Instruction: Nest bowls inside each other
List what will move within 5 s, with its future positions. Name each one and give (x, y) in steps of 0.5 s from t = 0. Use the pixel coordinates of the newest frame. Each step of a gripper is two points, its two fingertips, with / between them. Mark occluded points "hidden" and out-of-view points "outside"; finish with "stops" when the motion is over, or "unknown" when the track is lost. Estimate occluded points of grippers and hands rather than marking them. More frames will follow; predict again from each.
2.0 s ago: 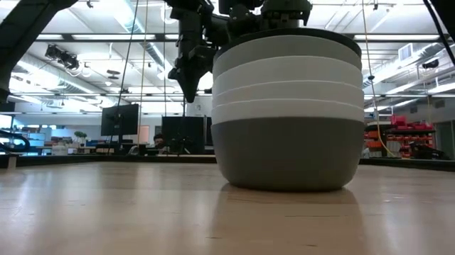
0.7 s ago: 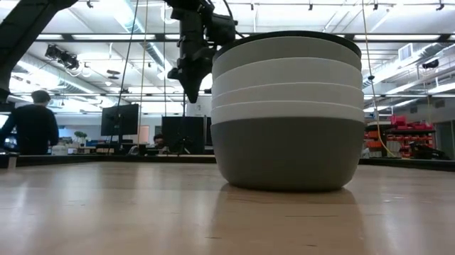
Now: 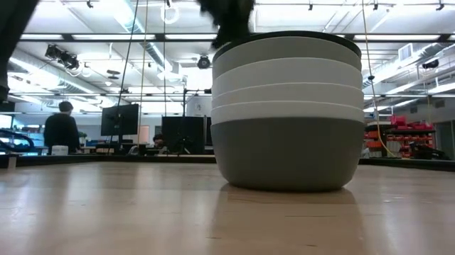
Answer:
robot's left gripper: (253, 55)/(254, 55) outside outside outside outside outside outside outside outside outside outside

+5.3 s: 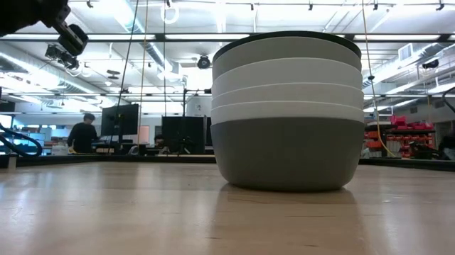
robot's left gripper: outside outside outside (92, 9)/(90, 5) (100, 41)/(98, 38) (95, 19)/(93, 16) outside outside (94, 16)/(91, 14) (97, 45)/(94, 43) (97, 46)/(94, 45)
robot's right gripper: outside outside outside (380, 11)/(374, 16) (353, 59)/(351, 63) (346, 69)/(345, 72) (346, 69)/(345, 72) (346, 69)/(345, 72) (346, 69)/(345, 72) (346, 70)/(345, 72) (342, 86)/(342, 88)

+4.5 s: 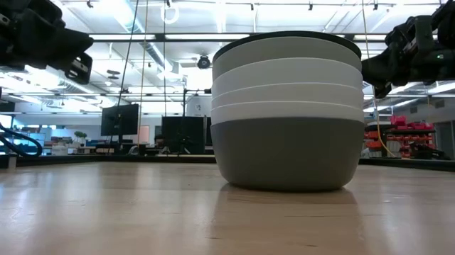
robot's right gripper: (346, 70)/(345, 72) (342, 85)/(342, 87) (342, 88)/(341, 90) (340, 77)/(340, 80) stops

